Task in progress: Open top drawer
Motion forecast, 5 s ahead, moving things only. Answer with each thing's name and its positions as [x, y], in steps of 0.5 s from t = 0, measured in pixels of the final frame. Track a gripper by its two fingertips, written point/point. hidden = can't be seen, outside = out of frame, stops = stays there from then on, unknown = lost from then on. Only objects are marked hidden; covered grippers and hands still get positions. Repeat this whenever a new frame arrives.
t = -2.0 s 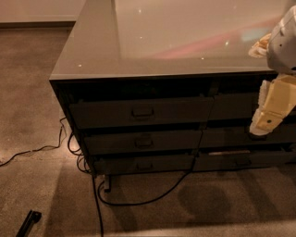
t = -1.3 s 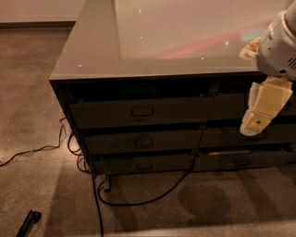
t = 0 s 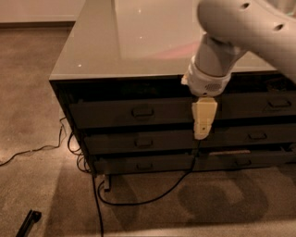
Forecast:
robot gripper: [183, 81]/[200, 137] [181, 83]/[197, 136] [173, 80]/[191, 129] [165, 78]/[187, 122] [167, 77]/[190, 120] [168, 87]/[189, 127] [168, 97]/[187, 134] [168, 98]/[185, 136] [168, 99]/[182, 138] [169, 98]/[177, 140] [168, 94]/[173, 139]

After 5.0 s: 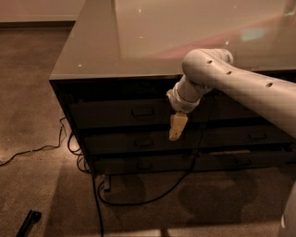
grey drawer: [142, 112] [142, 112] [142, 112] [142, 112] [142, 112] [142, 112] [142, 113] [142, 115] [142, 118] [143, 120] [143, 122]
green snack bag: [141, 86] [141, 86] [141, 86] [141, 86] [141, 86] [141, 86] [141, 87] [142, 90] [142, 93] [142, 96] [142, 98]
robot gripper: [168, 94]/[173, 139] [167, 94]/[171, 139] [163, 95]/[166, 138] [159, 95]/[161, 136] [159, 95]/[161, 136] [160, 98]/[162, 136] [160, 102]/[161, 131] [160, 112]/[161, 122] [160, 113]/[161, 120] [160, 110]/[162, 123] [160, 108]/[163, 129]

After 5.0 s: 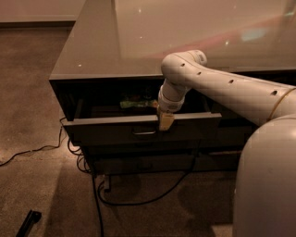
grey drawer: [143, 122] [143, 124] [143, 126] [143, 126] [143, 128] [144, 133] [144, 134] [144, 134] [144, 132] [144, 136] [145, 139]
green snack bag: [142, 98] [142, 101] [142, 103] [143, 103] [143, 105] [143, 111] [143, 112] [143, 112] [143, 111] [143, 115] [144, 119]
robot gripper: [160, 108]/[163, 129] [162, 107]/[167, 141] [164, 110]/[169, 152] [166, 116]/[170, 146] [169, 125]/[173, 140] [170, 126]/[174, 149] [170, 126]/[174, 150] [170, 127]/[174, 151] [171, 130]/[175, 155] [174, 132]/[179, 169] [176, 134]/[182, 183]

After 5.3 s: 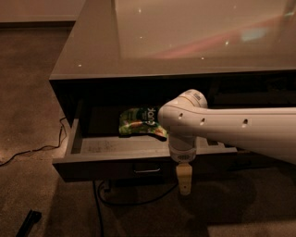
robot gripper: [178, 135]/[185, 193] [184, 134]/[191, 193] [190, 130]/[196, 190] [195, 128]/[200, 187] [199, 130]/[200, 179] [193, 137]/[194, 159] [185, 137]/[186, 148] [176, 135]/[177, 143] [168, 135]/[170, 141] [170, 136]/[171, 141] [171, 137]/[172, 142]

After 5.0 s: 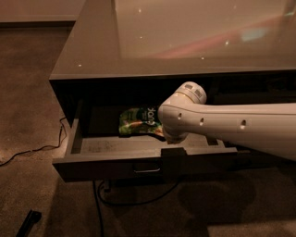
robot gripper: [171, 137]/[172, 142] [179, 138]/[180, 142] [185, 141]/[188, 145] [190, 147]/[192, 151] [194, 153]/[196, 157] [193, 153]/[196, 157] [187, 147]/[189, 151] [179, 139]/[180, 143] [172, 135]/[173, 139] stops

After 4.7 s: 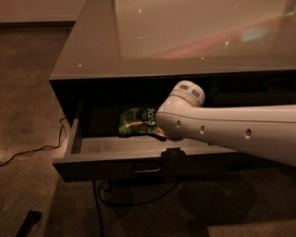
grey drawer: [145, 141] [145, 141] [145, 141] [145, 141] [145, 141] [145, 143] [145, 145] [146, 147] [146, 148] stops
green snack bag: [144, 122] [144, 122] [144, 122] [144, 122] [144, 122] [144, 124] [144, 126] [144, 128] [144, 130] stops
robot gripper: [173, 135]/[174, 139] [173, 135]/[174, 139] [175, 138]/[177, 143] [179, 140]/[181, 144] [183, 141]/[185, 145] [183, 146]/[185, 151] [179, 150]/[181, 154] [178, 152]/[180, 157] [178, 155]/[179, 159] [178, 154]/[180, 159] [178, 153]/[180, 162]

